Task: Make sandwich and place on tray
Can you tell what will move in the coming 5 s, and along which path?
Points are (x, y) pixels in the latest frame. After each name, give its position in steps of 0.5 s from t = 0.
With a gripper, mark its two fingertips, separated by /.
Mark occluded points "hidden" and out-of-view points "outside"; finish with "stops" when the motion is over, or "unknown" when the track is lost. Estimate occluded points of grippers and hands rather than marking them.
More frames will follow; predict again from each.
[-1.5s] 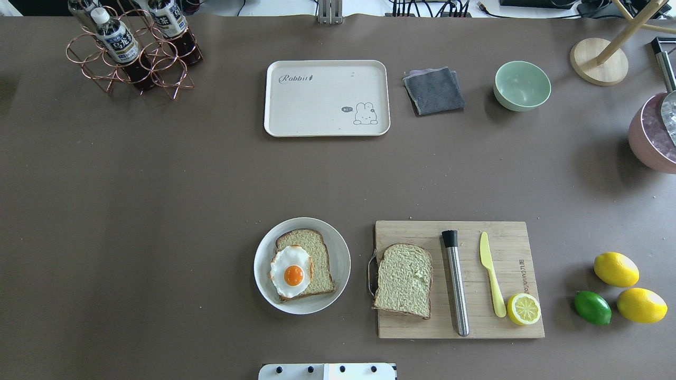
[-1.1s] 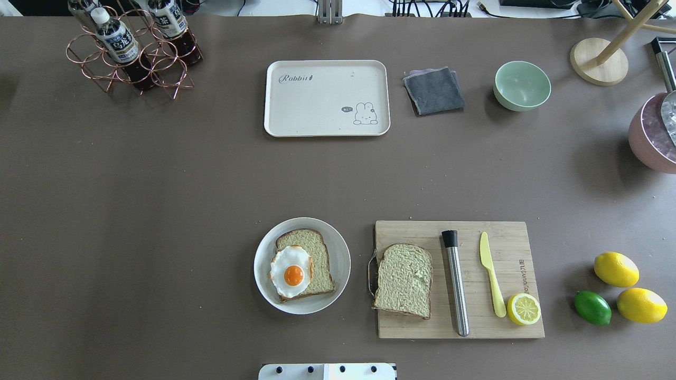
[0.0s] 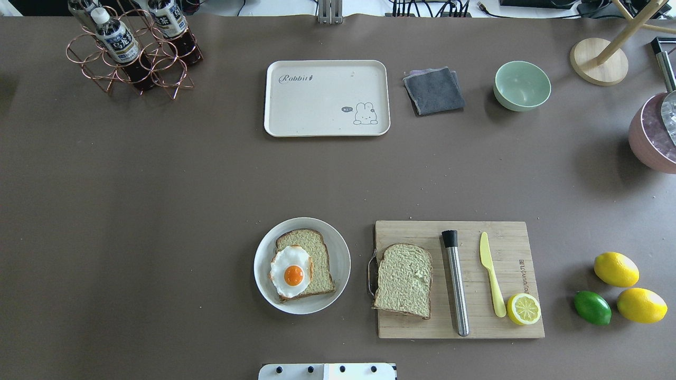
robot's left gripper: outside outside outside outside outside outside outside outside outside outside (37, 143)/(68, 131)
robot's right gripper: outside outside outside outside outside outside outside outside outside (642, 114)/(675, 111) (549, 137)/(581, 142)

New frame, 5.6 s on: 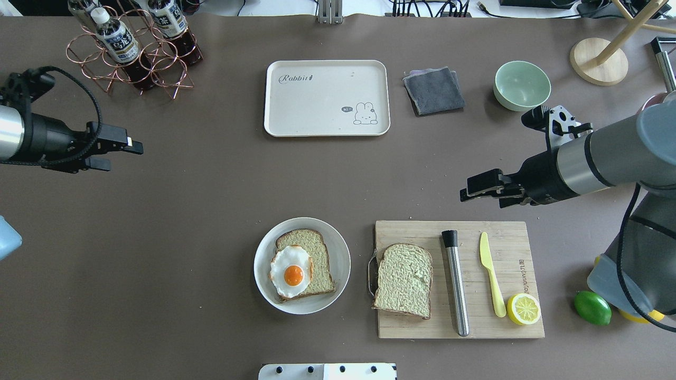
plain bread slice: (404, 281) (404, 281) (404, 281) (404, 281) (404, 281) (408, 280) (397, 268) (377, 249) (316, 240) (310, 246) (306, 256)
robot's left gripper: (115, 168)/(146, 153) (138, 180)/(169, 166) (137, 180)/(169, 166) (138, 180)/(169, 166) (138, 180)/(169, 166) (139, 181)/(170, 167) (143, 179)/(175, 165) stops
robot's right gripper: (461, 198)/(497, 204) (425, 242)/(462, 247) (414, 270)/(448, 271) (415, 285)/(437, 285) (417, 289)/(437, 288) (424, 284)/(427, 284) (420, 264)/(423, 265) (375, 250)/(378, 250) (335, 243)/(337, 243) (330, 247)/(332, 247) (326, 258)/(329, 258)

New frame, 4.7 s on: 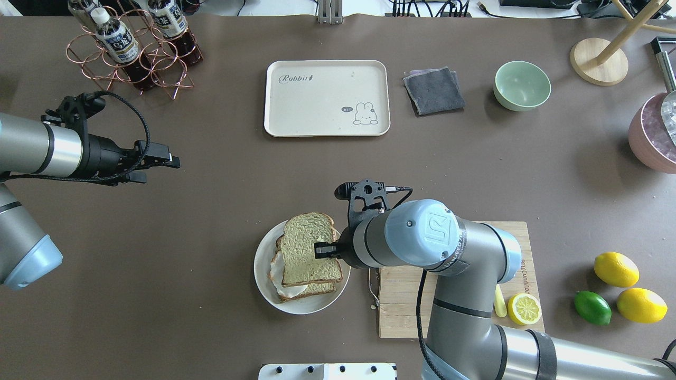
plain bread slice: (311, 250) (303, 260) stops
robot's left gripper: (146, 178)/(178, 165) (147, 179)/(179, 165) (147, 179)/(178, 165) (148, 179)/(180, 165) (153, 178)/(184, 164) (174, 195)/(205, 183) (205, 227)/(236, 218) (233, 259)/(259, 253) (241, 271)/(262, 268) (247, 271)/(266, 268) (257, 271)/(264, 270)
robot's right gripper: (330, 251)/(332, 251) (322, 261)/(325, 261) (320, 264)/(323, 264) (311, 262)/(330, 259) (298, 244)/(340, 239) (321, 198)/(363, 200) (355, 165)/(395, 172) (367, 156)/(407, 164) stops

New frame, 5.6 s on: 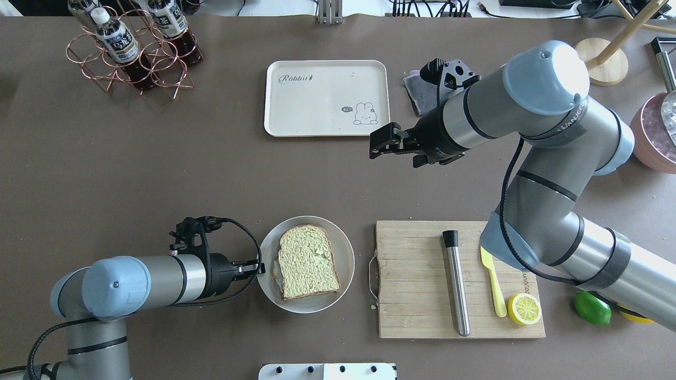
plain bread slice: (308, 262) (313, 208) (320, 147) (325, 97) (324, 82) (323, 86) stops
plain bread slice: (308, 264) (314, 213) (321, 154) (325, 106) (324, 90) (323, 94) stops
fried egg: (295, 270) (299, 219) (310, 160) (316, 110) (316, 94) (315, 98) stops
round white plate: (305, 265) (310, 211) (319, 152) (324, 103) (323, 87) (320, 91) stops
robot's left gripper: (261, 262)/(262, 262) (266, 218)/(267, 218) (285, 164)/(285, 163) (296, 121)/(296, 120) (294, 118)/(294, 117) (290, 124)/(295, 117) (280, 120)/(294, 101) (258, 128)/(282, 101) (194, 146)/(228, 121) (79, 135)/(123, 125) outside
robot's right gripper: (373, 154)/(412, 162) (374, 153)/(413, 161) (374, 152)/(413, 160) (376, 148)/(416, 157) (375, 147)/(415, 156) (375, 145)/(415, 154) (377, 141)/(417, 151) (387, 133)/(427, 144) (438, 110)/(480, 114) (569, 95)/(615, 83) outside

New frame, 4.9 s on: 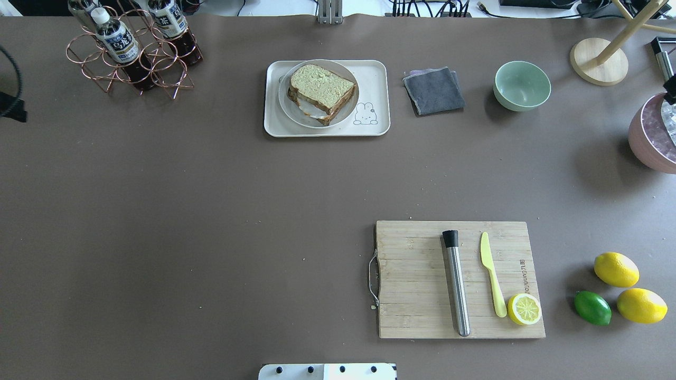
robot's right gripper: (675, 106)/outside outside outside outside outside outside outside outside outside outside outside

